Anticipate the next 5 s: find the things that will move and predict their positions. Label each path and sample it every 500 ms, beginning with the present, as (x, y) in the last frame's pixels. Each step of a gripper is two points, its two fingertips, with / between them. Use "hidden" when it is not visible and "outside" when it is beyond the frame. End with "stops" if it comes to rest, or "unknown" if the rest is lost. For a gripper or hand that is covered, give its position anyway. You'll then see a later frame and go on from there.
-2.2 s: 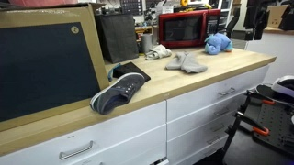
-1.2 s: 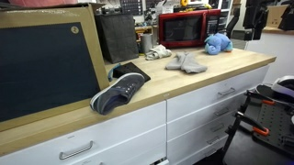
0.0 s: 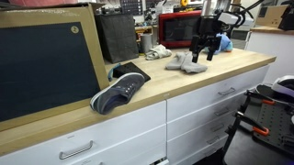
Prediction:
grey towel: (186, 63) (186, 63) (186, 63) (186, 63) (186, 63) (186, 63) (174, 67) (164, 71) stops
gripper: (208, 60)/(195, 62) (187, 60)/(172, 62) (171, 60)/(157, 63) (171, 65)/(161, 69) (170, 68)/(164, 71) (167, 64)/(167, 64) (151, 61)/(151, 61) (149, 56)/(143, 56) (171, 42)/(157, 42) (180, 52)/(165, 53) (183, 58)/(169, 58)

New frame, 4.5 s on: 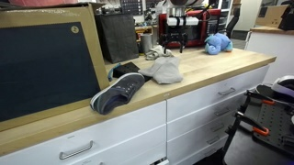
grey towel: (164, 71) (164, 71) (164, 71) (164, 71) (170, 66) (177, 62) (196, 57) (201, 57) (201, 59) stops
gripper: (180, 53)/(165, 54) (183, 58)/(169, 58) (182, 60)/(172, 60) (173, 62)/(170, 62) (175, 63)/(174, 63) (188, 45)/(188, 45) (209, 40)/(209, 40) (214, 34)/(213, 34) (214, 23)/(206, 26) (197, 30)/(185, 30) (192, 46)/(180, 48)

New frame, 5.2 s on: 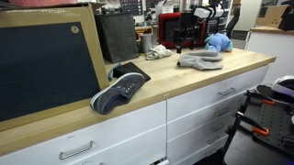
grey towel: (201, 60) (201, 60) (201, 60) (201, 60) (201, 60) (201, 60) (201, 60) (201, 60) (199, 63) (192, 70) (182, 78)
gripper: (191, 50)/(179, 53) (186, 58)/(175, 62) (184, 58)/(173, 62) (182, 61)/(178, 62) (185, 61)/(177, 64) (189, 56)/(177, 61) (192, 61)/(184, 66) (188, 61)/(186, 62) (184, 57)/(184, 57) (176, 57)/(175, 57) (169, 44)/(167, 44)

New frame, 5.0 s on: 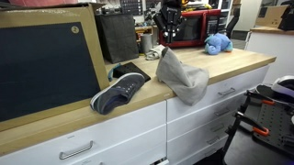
grey towel: (182, 78) (180, 82) (180, 82) (180, 82) (180, 82) (180, 82) (181, 80) (184, 74) (186, 67) (187, 63) (188, 64)
gripper: (169, 44)/(167, 44) (177, 41)/(165, 40) (186, 51)/(173, 52) (182, 59)/(171, 62) (178, 62)/(169, 67) (180, 64)/(174, 68) (180, 65)/(179, 65) (179, 52)/(179, 52) (180, 42)/(180, 42) (184, 39)/(184, 39) (189, 35)/(185, 38)

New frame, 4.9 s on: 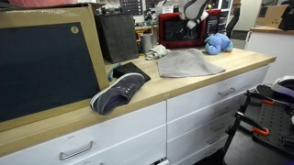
grey towel: (188, 64) (188, 65) (188, 65) (188, 65) (188, 65) (188, 65) (189, 64) (198, 63) stops
gripper: (189, 36)/(186, 38) (187, 31)/(178, 36) (200, 37)/(191, 41) (217, 51)/(211, 54) (219, 62)/(218, 63) (212, 69)/(212, 69) (216, 67)/(216, 67) (235, 65)/(234, 65) (253, 62)/(253, 62) (229, 53)/(229, 53) (199, 56)/(199, 56)

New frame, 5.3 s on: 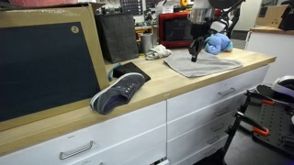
grey towel: (200, 63) (200, 63) (201, 64) (203, 67) stops
gripper: (194, 61)/(194, 61) (197, 73)/(197, 73) (198, 75)/(198, 75) (210, 82)/(210, 82) (206, 59)/(206, 59) (183, 51)/(182, 51) (169, 57)/(169, 57) (167, 53)/(167, 53) (173, 51)/(168, 51) (174, 52)/(164, 53) (176, 57)/(163, 59)

